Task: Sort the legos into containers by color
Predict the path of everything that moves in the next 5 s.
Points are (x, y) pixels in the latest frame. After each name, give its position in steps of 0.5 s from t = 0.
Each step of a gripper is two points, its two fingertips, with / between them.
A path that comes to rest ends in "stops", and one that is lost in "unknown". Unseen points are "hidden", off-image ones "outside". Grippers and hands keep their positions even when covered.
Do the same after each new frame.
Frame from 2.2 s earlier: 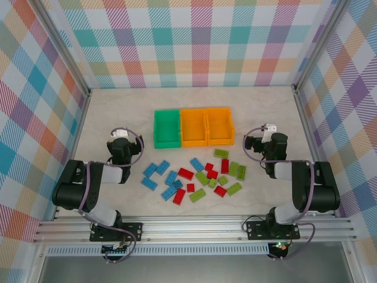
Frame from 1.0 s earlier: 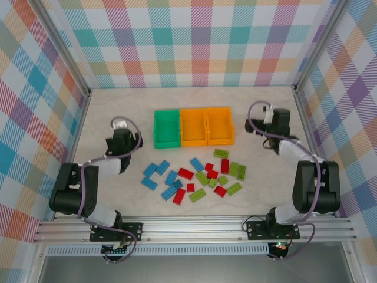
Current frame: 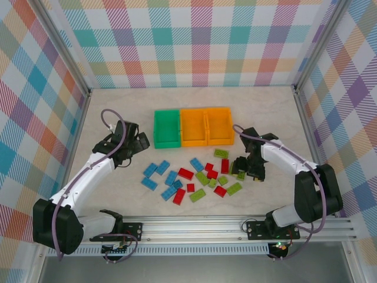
long green lego brick: (241, 173) (243, 172) (245, 172) (235, 151) (223, 124) (220, 126) (218, 130) stops
robot's left gripper: (121, 150)/(142, 141) (121, 150)/(142, 141) (121, 150)/(142, 141) (121, 150)/(142, 141) (122, 160)/(141, 150) (125, 172)/(144, 161) (131, 175)/(150, 166) (135, 164)/(152, 166) (140, 164)/(152, 171) (142, 169)/(153, 176) (146, 173)/(153, 177)
robot's right gripper: (236, 175)/(253, 179) (236, 174)/(252, 178) (239, 175)/(248, 177) (239, 162)/(245, 164) (220, 127)/(225, 128) (215, 126)/(222, 128) (212, 127)/(227, 131) (215, 129)/(231, 133) (217, 131)/(234, 135) stops

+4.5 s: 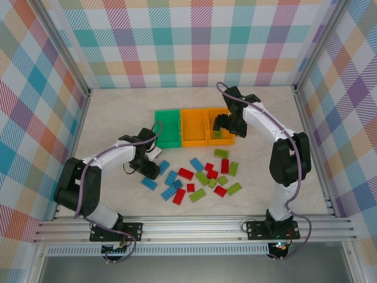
long green lego brick: (221, 153) (221, 153) (221, 153) (221, 153) (221, 153) (221, 153) (221, 153) (222, 154) (223, 132) (220, 128) (217, 130)
robot's left gripper: (142, 169)/(153, 176) (146, 172)/(153, 177) (145, 165)/(150, 167) (156, 130)/(162, 131) (163, 132)/(170, 132) (161, 129)/(173, 128) (147, 132)/(165, 129) (140, 138)/(160, 133) (136, 144)/(157, 140) (136, 159)/(156, 153) (146, 165)/(164, 164)
robot's right gripper: (218, 131)/(235, 135) (218, 131)/(236, 135) (219, 133)/(237, 137) (225, 146)/(243, 150) (220, 159)/(238, 164) (215, 156)/(233, 162) (212, 151)/(229, 155) (216, 154)/(228, 156) (217, 133)/(228, 136) (215, 124)/(228, 128) (214, 124)/(231, 129)

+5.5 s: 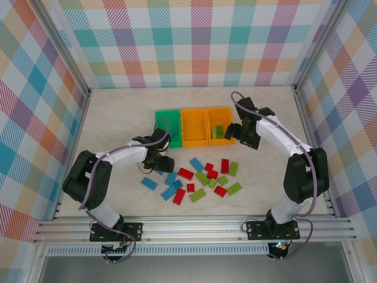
long blue lego brick: (163, 167) (161, 167) (163, 152) (166, 136) (168, 132) (170, 134) (171, 137) stops
long blue lego brick: (197, 165) (197, 165) (197, 165) (197, 165) (197, 165) (197, 165) (197, 165) (197, 165) (197, 165) (185, 135) (175, 130)
robot's left gripper: (156, 167)/(169, 169) (158, 167)/(166, 169) (163, 144)/(169, 144) (163, 131)/(168, 130) (164, 129)/(173, 127) (155, 128)/(174, 123) (134, 141)/(154, 134) (128, 146)/(148, 138) (126, 148)/(146, 140) (125, 153)/(144, 143) (126, 163)/(144, 152)
robot's right gripper: (229, 138)/(247, 145) (232, 140)/(251, 147) (232, 154)/(251, 160) (220, 161)/(239, 163) (203, 160)/(219, 158) (199, 161)/(216, 157) (188, 159)/(203, 154) (191, 165)/(202, 159) (193, 165)/(199, 162) (180, 132)/(186, 131) (171, 127)/(177, 128)

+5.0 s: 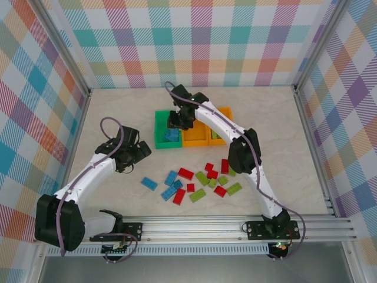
long blue lego brick: (149, 183) (149, 183) (149, 183) (149, 184) (149, 172) (149, 153) (147, 153) (147, 153) (147, 153) (145, 153) (157, 114)
robot's left gripper: (126, 163)/(144, 151) (132, 182)/(149, 168) (139, 189)/(153, 175) (143, 189)/(153, 179) (144, 186)/(150, 180) (155, 128)/(161, 124) (138, 146)/(152, 136) (137, 160)/(149, 149) (141, 161)/(151, 152) (143, 156)/(147, 152) (155, 116)/(160, 112)
robot's right gripper: (171, 127)/(177, 128) (168, 125)/(178, 128) (166, 122)/(179, 125) (191, 126)/(206, 128) (222, 130)/(238, 134) (232, 150)/(247, 154) (234, 154)/(250, 158) (233, 155)/(248, 159) (234, 154)/(250, 158) (235, 154)/(251, 158) (227, 158)/(243, 161)

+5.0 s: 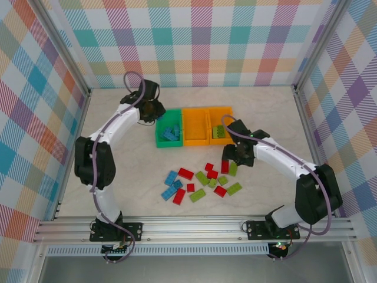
long blue lego brick: (157, 114) (159, 119) (161, 124) stops
long red lego brick: (186, 173) (186, 173) (186, 173) hidden hidden (186, 173) (186, 173) (186, 173) (187, 172) (188, 164) (190, 149)
robot's left gripper: (156, 116)/(161, 112) (159, 126)/(173, 119) (142, 126)/(159, 114) (125, 154)/(140, 139) (124, 157)/(139, 141) (124, 158)/(139, 142) (125, 161)/(139, 146) (125, 168)/(140, 152) stops
robot's right gripper: (227, 158)/(243, 161) (205, 158)/(220, 158) (175, 177)/(188, 170) (174, 186)/(185, 178) (173, 187)/(183, 180) (175, 186)/(183, 180) (177, 183)/(185, 178) (177, 181)/(188, 174) (181, 176)/(190, 168) (183, 177)/(192, 168) (186, 176)/(191, 171)

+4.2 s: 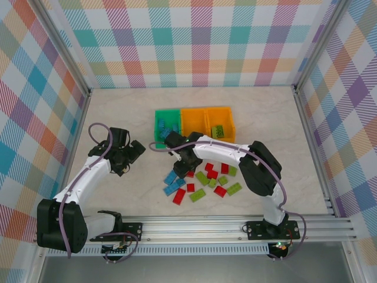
long red lego brick: (187, 172) (189, 158) (191, 144) (195, 125) (196, 131) (197, 135) stops
long blue lego brick: (171, 177) (171, 177) (171, 177) (171, 177) (171, 177) (171, 177) (170, 177) (169, 177) (168, 161) (168, 132) (170, 128)
robot's left gripper: (125, 167)/(140, 151) (126, 167)/(140, 152) (126, 168)/(141, 152) (129, 168)/(146, 154) (150, 173)/(170, 171) (160, 171)/(178, 173) (163, 174)/(177, 177) (165, 174)/(174, 176) (167, 162)/(172, 163) (164, 122)/(169, 121) (165, 122)/(173, 120)
robot's right gripper: (182, 174)/(191, 166) (183, 178)/(192, 169) (187, 172)/(191, 168) (190, 127)/(196, 125) (191, 132)/(199, 132) (186, 127)/(200, 127) (198, 119)/(214, 121) (208, 125)/(224, 127) (212, 148)/(229, 147) (208, 165)/(223, 166) (207, 173)/(221, 175)

